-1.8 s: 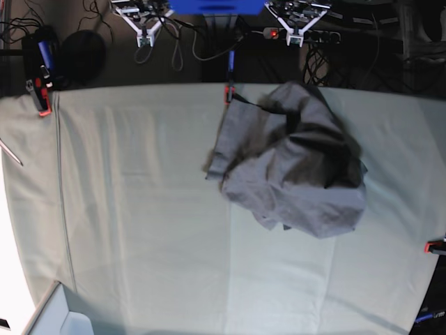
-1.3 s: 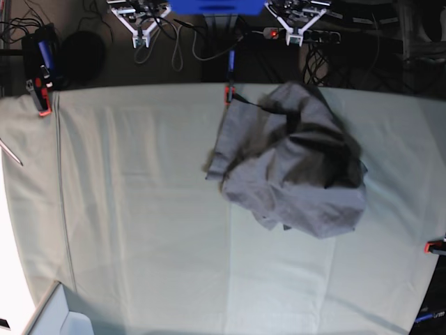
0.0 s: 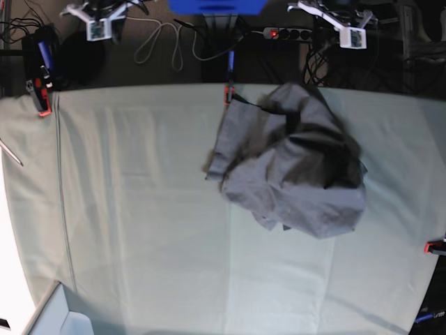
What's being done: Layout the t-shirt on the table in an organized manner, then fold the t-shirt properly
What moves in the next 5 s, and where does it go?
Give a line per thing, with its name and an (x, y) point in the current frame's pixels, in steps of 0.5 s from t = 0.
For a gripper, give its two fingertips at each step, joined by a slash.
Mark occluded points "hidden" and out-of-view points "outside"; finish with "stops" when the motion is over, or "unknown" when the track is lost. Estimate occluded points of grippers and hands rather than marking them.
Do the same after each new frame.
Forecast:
grey t-shirt: (291, 162) (291, 162) (291, 162) (291, 162) (291, 162) (301, 157) (316, 150) (297, 159) (271, 172) (241, 183) (201, 188)
robot's left gripper: (320, 47)/(320, 47) (321, 81)/(321, 81) (354, 109)/(324, 109) (402, 153)/(378, 162) (372, 175)/(348, 183) (390, 160)/(388, 162) (418, 154)/(416, 155) (414, 149)/(412, 150) (408, 167)/(406, 168) (349, 174)/(346, 175) (282, 166)/(279, 166)
robot's right gripper: (120, 37)/(119, 37) (114, 89)/(112, 89) (161, 100)/(142, 106) (181, 115)/(162, 122) (178, 115)/(159, 122) (176, 143)/(157, 151) (235, 142)/(216, 155) (248, 167)/(231, 177) (195, 214)/(194, 215) (70, 268)/(68, 268) (22, 273)/(21, 273)

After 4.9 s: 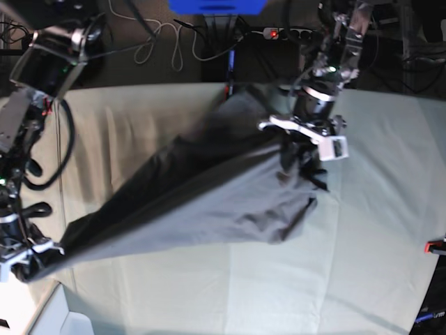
grey t-shirt: (208, 188) (188, 190) (182, 190) (187, 189) (199, 195) (213, 210) (208, 215) (206, 216) (206, 216) (218, 221) (261, 222)
robot's left gripper: (292, 166)/(289, 166) (295, 173)/(268, 173) (300, 199)/(278, 206) (296, 201)/(294, 201) (331, 288)/(329, 288) outside (331, 329)/outside (313, 218)/(283, 229) (273, 165)/(245, 176) (294, 196)/(292, 197) (412, 228)/(410, 229)
robot's right gripper: (27, 279)/(26, 278) (7, 265)/(6, 264) (12, 239)/(11, 239) (16, 239)/(15, 239) (25, 252)/(24, 252) (49, 253)/(48, 253) (54, 257)/(48, 257) (63, 217)/(45, 218) (72, 205)/(53, 206) (73, 201)/(54, 202) (103, 203)/(84, 205)

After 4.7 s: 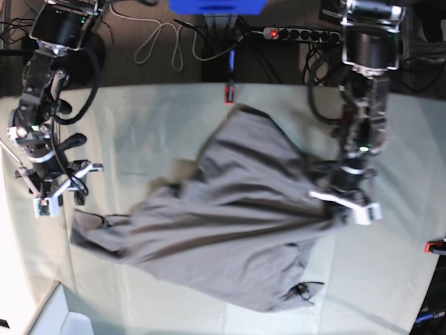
grey t-shirt: (226, 223) (284, 221) (307, 221) (307, 221) (314, 216) (319, 207) (321, 196) (321, 196) (321, 196) (315, 220) (243, 274)
robot's left gripper: (330, 213)/(328, 214) (434, 239)/(433, 240) (427, 201)/(406, 216) (355, 128)/(339, 146) (335, 144)/(334, 144) outside outside outside outside outside outside
robot's right gripper: (83, 201)/(64, 202) (113, 205)/(93, 208) (132, 210)/(112, 214) (144, 211)/(124, 217) (142, 205)/(122, 210) (182, 198)/(162, 205) (210, 184)/(188, 193) (225, 137)/(203, 144) (253, 132)/(235, 140) (207, 211)/(206, 211) outside

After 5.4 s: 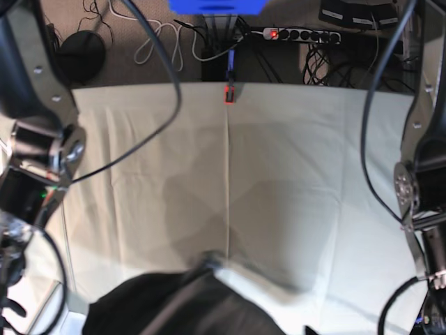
grey t-shirt: (185, 318) (214, 294) (243, 231) (249, 225) (251, 236) (240, 281) (239, 278) (233, 273) (233, 269) stops
robot's left gripper: outside outside (422, 184)/(421, 184) outside outside outside outside outside (408, 332)/outside (403, 233)/(386, 246) (395, 210)/(378, 222)
robot's right gripper: outside (69, 316)/(67, 316) (117, 173)/(115, 173) (108, 154)/(106, 155) (48, 242)/(46, 242) outside outside outside outside (104, 261)/(87, 251) (123, 208)/(104, 203)

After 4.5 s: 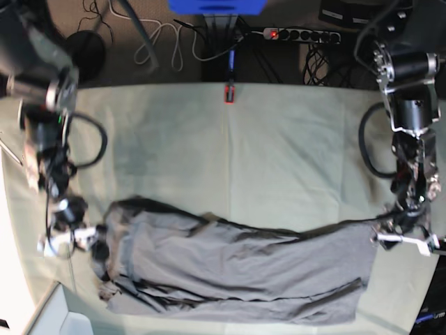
grey t-shirt: (233, 269) (233, 269) (232, 266) (229, 261) (225, 255) (221, 248) (216, 243) (217, 241) (225, 246) (232, 252) (233, 252)
robot's left gripper: (403, 233)/(386, 246) (395, 210)/(378, 222) (395, 216)/(377, 226) (397, 213)/(379, 223) (401, 202)/(383, 212) (393, 204)/(375, 214) (370, 211)/(353, 220) (361, 221)/(361, 221) (422, 189)/(422, 189) (444, 277)/(444, 278) (443, 239)/(443, 240)
robot's right gripper: (104, 261)/(87, 251) (123, 208)/(104, 203) (150, 204)/(131, 200) (152, 217)/(134, 212) (141, 214)/(139, 213) (118, 183)/(116, 183) (122, 168)/(121, 168) (122, 167)/(121, 167) (115, 178)/(114, 178) (100, 261)/(98, 261) (97, 217)/(96, 218)

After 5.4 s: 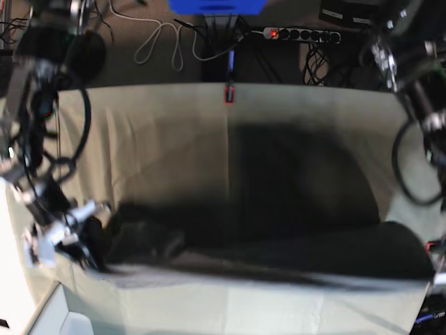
grey t-shirt: (258, 258) (238, 303) (229, 301) (233, 250) (237, 226) (237, 226) (236, 226) (236, 227) (236, 229) stops
robot's left gripper: outside outside outside (423, 228)/(422, 229) (431, 194)/(430, 194) (433, 200)/(433, 201) stops
robot's right gripper: (98, 265)/(96, 265) outside outside (113, 206)/(111, 207) (126, 179)/(125, 180) (121, 187)/(98, 196) (147, 131)/(126, 140) (156, 165)/(137, 170) (142, 223)/(122, 226) (173, 219)/(152, 231) (175, 164)/(155, 171)

